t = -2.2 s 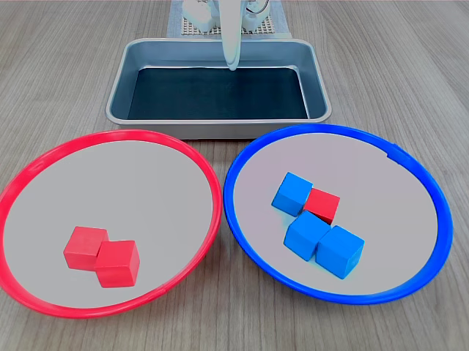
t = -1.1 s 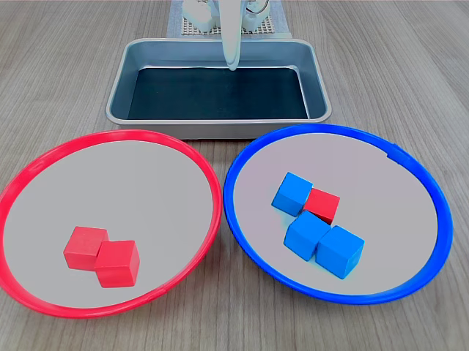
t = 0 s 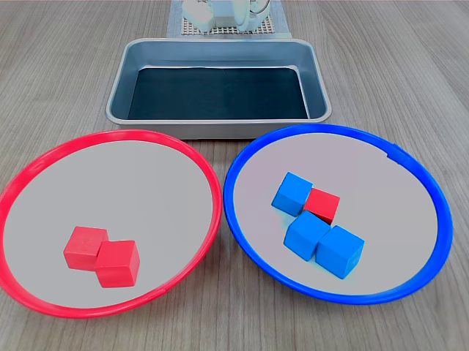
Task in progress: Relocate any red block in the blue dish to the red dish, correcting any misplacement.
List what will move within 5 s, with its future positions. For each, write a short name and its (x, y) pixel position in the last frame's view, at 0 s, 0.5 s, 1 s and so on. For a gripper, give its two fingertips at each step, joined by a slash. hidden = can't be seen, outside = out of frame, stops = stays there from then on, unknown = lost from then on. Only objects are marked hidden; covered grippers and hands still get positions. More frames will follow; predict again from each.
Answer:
red cube: (321, 206) (321, 206) (321, 206) (321, 206) (321, 206) (321, 206) (321, 206) (323, 209) (323, 212) (322, 214) (321, 217)
blue cube: (306, 235) (306, 235) (306, 235) (306, 235) (306, 235) (306, 235) (306, 235) (302, 239) (300, 243) (300, 246) (302, 251)
white robot gripper: (240, 23)/(242, 30) (261, 55)/(266, 55) (281, 86)/(290, 80) (303, 147)/(312, 136) (312, 189)/(321, 174) (313, 215)/(323, 195) (321, 215)/(332, 192) (315, 219)/(331, 191) (305, 223)/(325, 192) (297, 225)/(319, 193) (294, 228)/(318, 197)

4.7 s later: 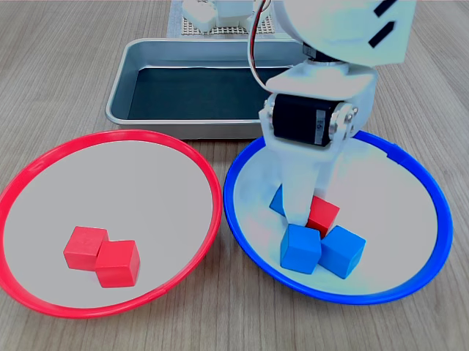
red cube: (321, 216) (321, 217) (325, 196) (258, 198) (192, 201) (126, 203) (116, 212) (110, 216) stops
white robot gripper: (296, 227)/(318, 196) (293, 229)/(317, 198) (295, 211)/(321, 178) (229, 211)/(257, 179) (162, 211)/(194, 180) (95, 211)/(130, 181) (82, 204)/(135, 168) (119, 159)/(161, 136) (228, 51)/(234, 57) (249, 25)/(251, 32) (247, 45)/(248, 51)

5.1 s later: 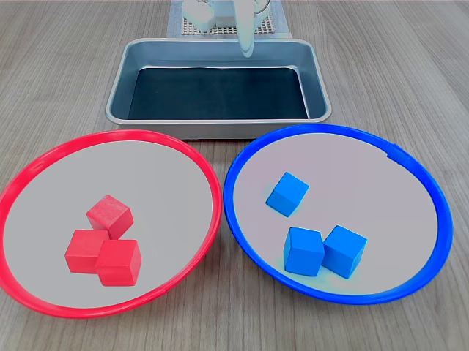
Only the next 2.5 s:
white robot gripper: (246, 50)/(248, 56) (244, 54)/(246, 60) (242, 58)/(243, 64) stops

